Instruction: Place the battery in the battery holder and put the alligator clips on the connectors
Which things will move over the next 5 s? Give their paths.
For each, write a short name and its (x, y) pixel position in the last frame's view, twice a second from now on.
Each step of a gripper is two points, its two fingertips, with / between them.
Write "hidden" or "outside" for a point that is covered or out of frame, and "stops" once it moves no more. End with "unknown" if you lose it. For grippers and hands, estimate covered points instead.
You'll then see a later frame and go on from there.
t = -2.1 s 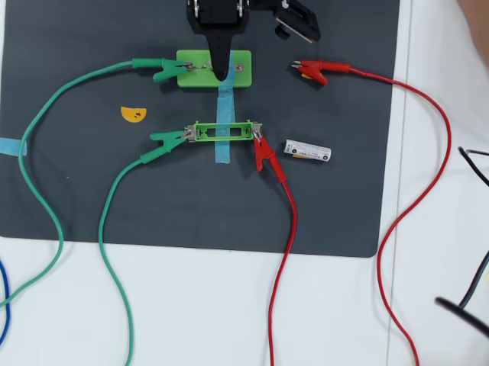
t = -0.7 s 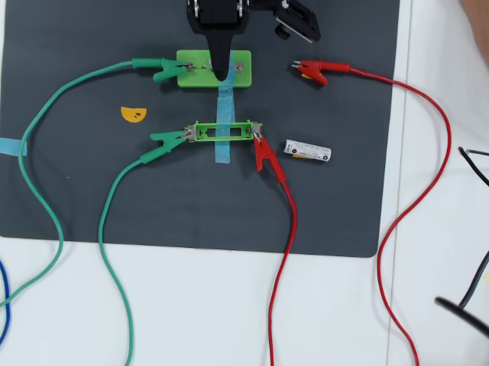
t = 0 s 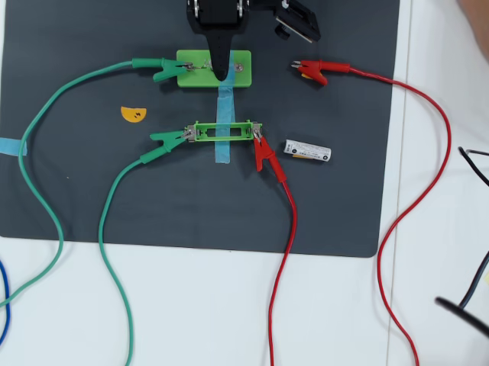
black robot gripper: (221, 80)/(221, 77) (221, 80)/(221, 77) (225, 79)/(225, 76) (266, 87)/(265, 83) (348, 128)/(346, 122) (333, 140)/(332, 133) (328, 149)/(328, 136) (324, 157)/(325, 138) (320, 164)/(321, 139) (312, 167)/(314, 139) (309, 165)/(310, 138)

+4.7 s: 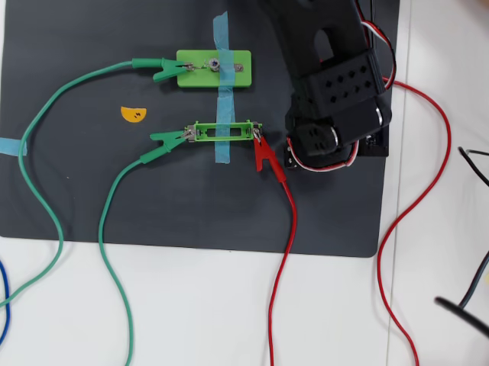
white AA battery: hidden hidden (308, 150) (308, 150) (309, 146) (309, 145) (308, 131) hidden hidden hidden hidden
black robot gripper: (306, 165)/(308, 138) (310, 165)/(312, 138) (311, 165)/(313, 138) (310, 163)/(311, 139) (309, 152)/(310, 140) (310, 151)/(310, 139) (308, 137)/(308, 125) (272, 131)/(271, 119) (233, 139)/(233, 128) (220, 139)/(220, 128) (220, 142)/(220, 130)

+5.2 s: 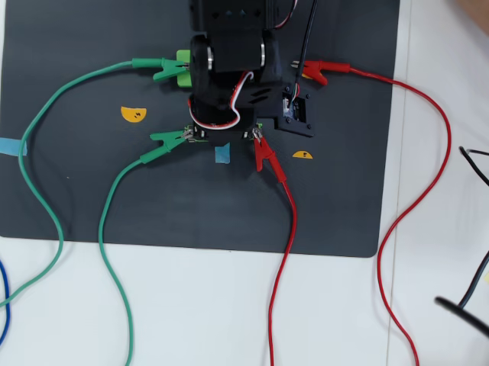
black robot gripper: (220, 143)/(220, 132) (220, 143)/(220, 132) (219, 142)/(219, 131) (219, 144)/(219, 129) (219, 150)/(220, 130) (219, 150)/(220, 130) (219, 150)/(220, 130) (218, 151)/(220, 130) (216, 151)/(219, 127) (219, 138)/(221, 124) (229, 134)/(229, 128)

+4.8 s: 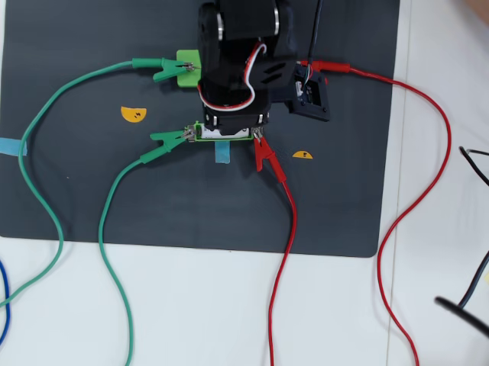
black robot gripper: (228, 133)/(228, 127) (230, 135)/(230, 130) (228, 136)/(228, 131) (225, 136)/(225, 131) (255, 121)/(254, 116) (305, 97)/(302, 91) (320, 72)/(318, 67) (316, 54)/(316, 49) (328, 64)/(328, 53) (327, 84)/(330, 57) (324, 101)/(329, 59)

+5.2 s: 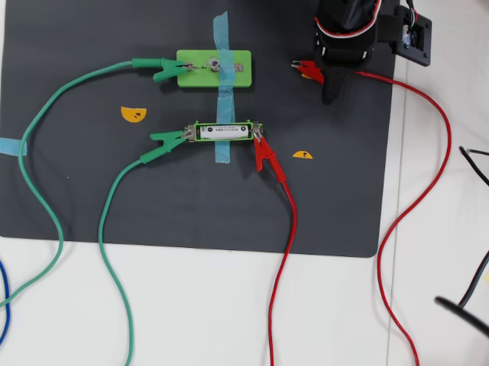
red alligator clip: (319, 70) (319, 70) (319, 70) (320, 69) (320, 69) (321, 66) (325, 59) stops
black robot gripper: (327, 104)/(332, 59) (325, 102)/(330, 59) (320, 104)/(326, 59) (321, 98)/(327, 59) (322, 93)/(327, 59) (323, 86)/(328, 58) (324, 77)/(328, 55) (324, 77)/(328, 55) (325, 79)/(328, 55) (327, 83)/(329, 58) (328, 84)/(330, 58)

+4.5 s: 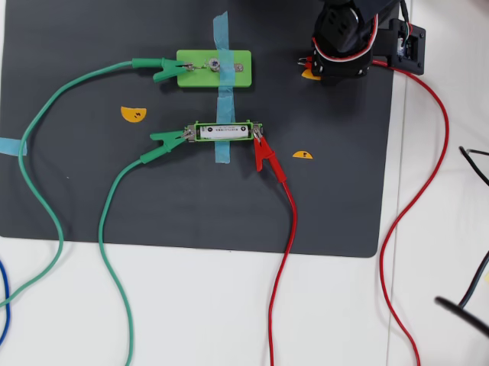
red alligator clip: (325, 63) (325, 63) (325, 63) (326, 63) (326, 63) (326, 63) (319, 63) (304, 63) (301, 66) (299, 67) (291, 70)
black robot gripper: (327, 83)/(329, 58) (328, 84)/(330, 58) (328, 85)/(330, 58) (329, 88)/(331, 58) (330, 91)/(332, 58) (332, 91)/(333, 58) (326, 81)/(328, 58) (311, 81)/(315, 58) (310, 85)/(313, 61) (309, 85)/(310, 61) (301, 87)/(303, 64)

